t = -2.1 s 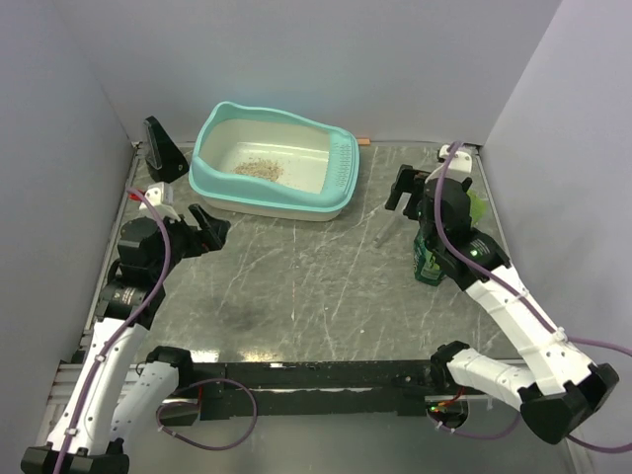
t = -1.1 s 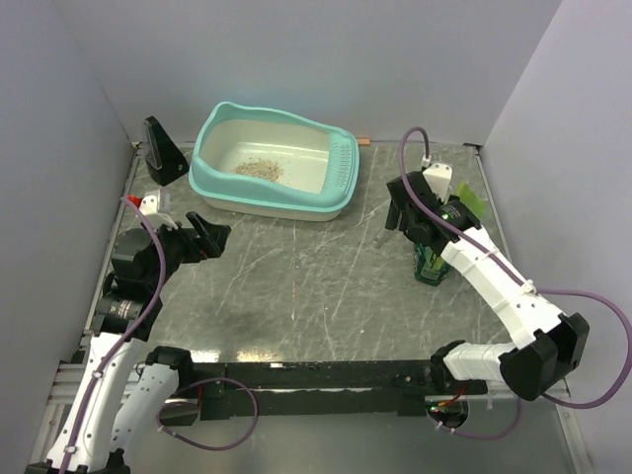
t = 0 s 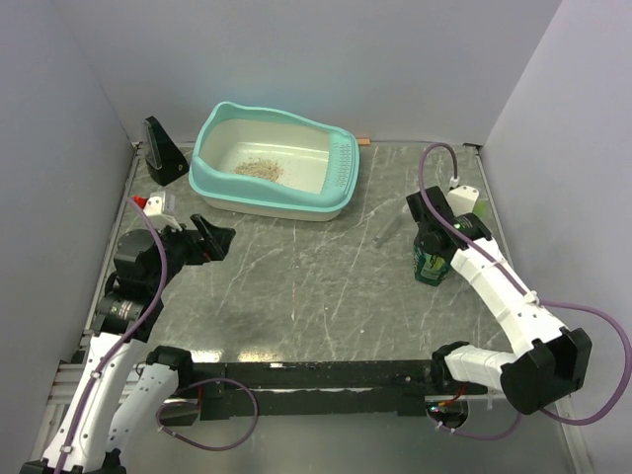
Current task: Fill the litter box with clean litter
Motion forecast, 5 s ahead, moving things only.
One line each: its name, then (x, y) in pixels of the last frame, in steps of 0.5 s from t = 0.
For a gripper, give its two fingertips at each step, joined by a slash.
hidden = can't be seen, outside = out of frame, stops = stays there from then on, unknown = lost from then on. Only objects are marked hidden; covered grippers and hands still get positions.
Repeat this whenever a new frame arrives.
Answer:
green litter bag: (446, 235) (446, 235) (446, 235) (446, 235) (446, 235) (446, 235) (446, 235) (445, 236) (430, 237) (385, 236) (343, 240)
black bag clip: hidden hidden (397, 258) (371, 282) (382, 294) stops
robot's right gripper: (433, 241)/(456, 250) (443, 244)/(445, 245) (403, 253)/(407, 253) (370, 283)/(374, 283) (381, 294)/(385, 294) (379, 287)/(402, 290) (421, 240)/(446, 250) (433, 236)/(456, 246) (445, 236)/(445, 236) (409, 210)/(409, 210) (350, 235)/(350, 235)

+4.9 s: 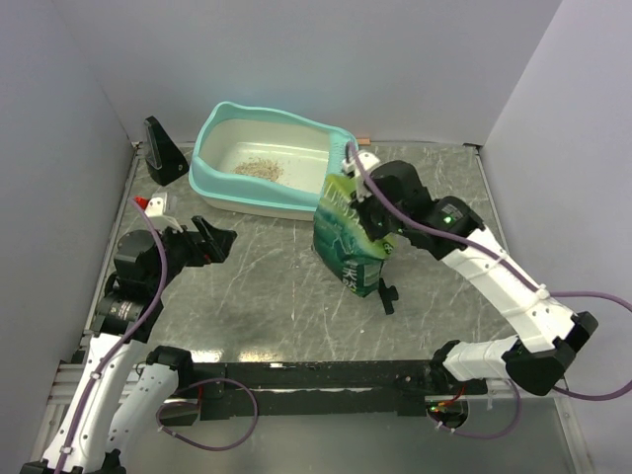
green litter bag: (351, 236) (318, 252) (309, 272) (309, 272) (310, 269) (311, 263) (312, 266) (310, 266) (311, 269) stops
robot's left gripper: (205, 234)/(235, 233) (204, 234)/(234, 233) (204, 234)/(234, 232) (237, 238)/(261, 239) (271, 244)/(283, 239) (293, 241)/(299, 236) (296, 241)/(296, 241) (294, 245)/(294, 245) (292, 249)/(292, 249) (291, 252)/(291, 252) (247, 200)/(267, 207)
robot's right gripper: (362, 220)/(362, 220) (323, 239)/(323, 239) (312, 269)/(319, 249) (327, 250)/(342, 223) (343, 266)/(361, 241) (343, 264)/(362, 242) (344, 259)/(364, 239) (329, 280)/(338, 252) (325, 280)/(328, 255) (313, 289)/(312, 272) (312, 264)/(312, 264)

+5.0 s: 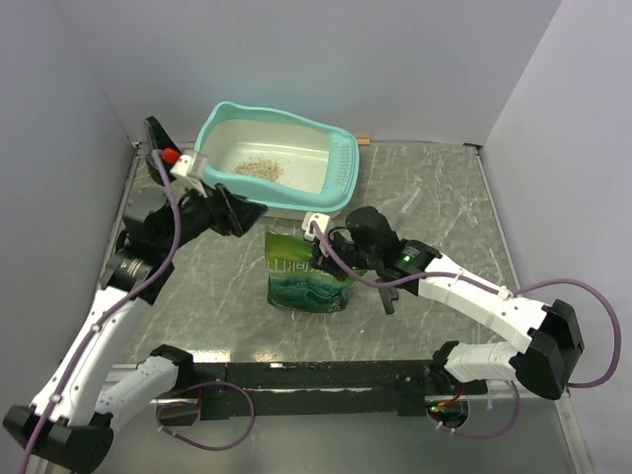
green litter bag: (308, 273) (296, 269) (295, 262) (300, 265) (302, 266) (302, 266) (302, 264) (300, 256) (300, 255) (300, 258) (300, 262)
robot's left gripper: (247, 200)/(267, 207) (208, 225)/(235, 223) (206, 226)/(234, 224) (206, 226)/(234, 224) (209, 227)/(236, 225) (216, 226)/(243, 226) (243, 232)/(265, 237) stops
robot's right gripper: (312, 264)/(312, 264) (298, 260)/(298, 260) (296, 252)/(296, 252) (293, 246)/(309, 226) (344, 233)/(344, 233) (328, 248)/(328, 248) (328, 253)/(328, 253) (326, 254)/(326, 254) (327, 253)/(327, 253) (320, 265)/(320, 265) (315, 275)/(315, 275)

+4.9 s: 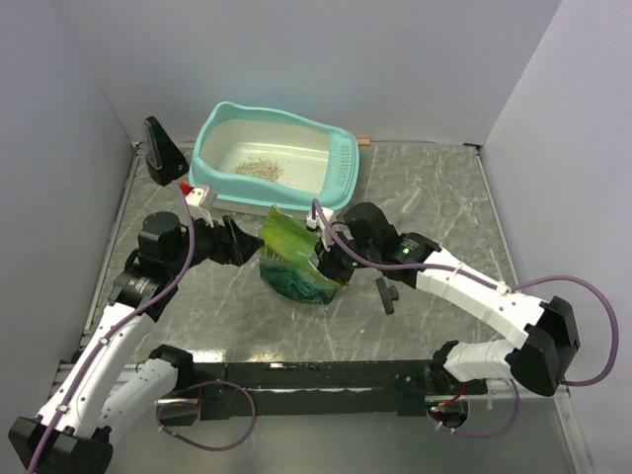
robot's right gripper: (315, 274)/(315, 274) (305, 284)/(318, 264) (307, 272)/(328, 245) (311, 266)/(328, 243) (324, 256)/(331, 248) (321, 262)/(337, 242) (318, 267)/(333, 247) (322, 258)/(339, 239) (318, 264)/(333, 246) (314, 276)/(325, 260) (321, 263)/(321, 263)

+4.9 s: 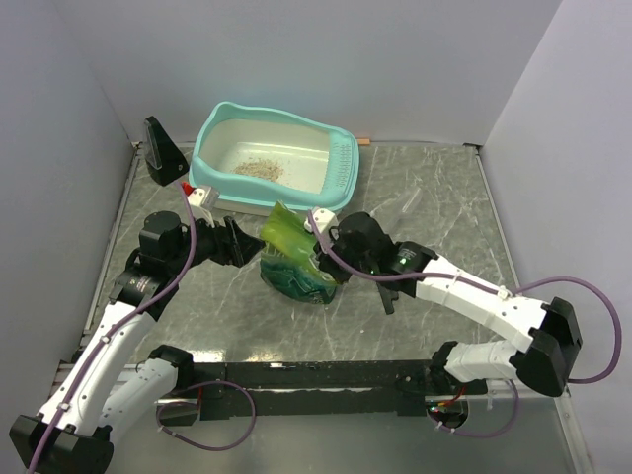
clear plastic scoop: (396, 218) (396, 218) (396, 218) (396, 218) (396, 218) (396, 218) (396, 218) (391, 216) (374, 209) (357, 201) (330, 224)
robot's left gripper: (242, 235)/(264, 243) (242, 235)/(264, 243) (242, 235)/(264, 243) (246, 236)/(267, 245) (251, 235)/(271, 245) (237, 232)/(259, 242) (237, 230)/(259, 240) (237, 230)/(259, 240) (237, 230)/(259, 240) (230, 220)/(254, 232) (233, 211)/(255, 224)
robot's right gripper: (320, 267)/(320, 267) (334, 243)/(334, 243) (329, 240)/(340, 227) (337, 253)/(355, 232) (381, 227)/(413, 222) (385, 221)/(411, 233) (376, 224)/(396, 238) (377, 223)/(394, 235) (382, 224)/(390, 229) (380, 202)/(390, 201) (348, 268)/(355, 258)

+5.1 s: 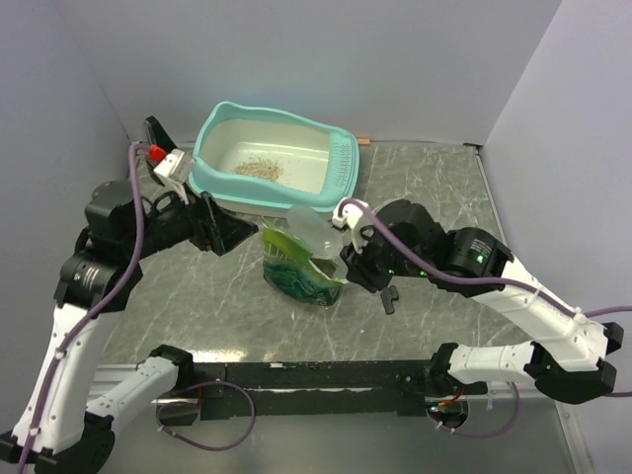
clear plastic scoop: (322, 240) (303, 252) (292, 265) (291, 269) (287, 270) (284, 250) (283, 232) (280, 230) stops
robot's left gripper: (236, 215)/(257, 226) (253, 239)/(268, 248) (257, 247)/(268, 255) (263, 253)/(264, 253) (251, 255)/(251, 256) (245, 241)/(245, 241) (254, 222)/(254, 222) (244, 222)/(244, 222) stops
robot's right gripper: (349, 276)/(355, 265) (339, 284)/(344, 272) (323, 289)/(327, 276) (320, 291)/(324, 278) (303, 272)/(320, 240) (299, 240)/(310, 217) (329, 241)/(336, 221) (329, 239)/(335, 220) (325, 238)/(328, 222) (325, 240)/(325, 228) (320, 243)/(320, 231)

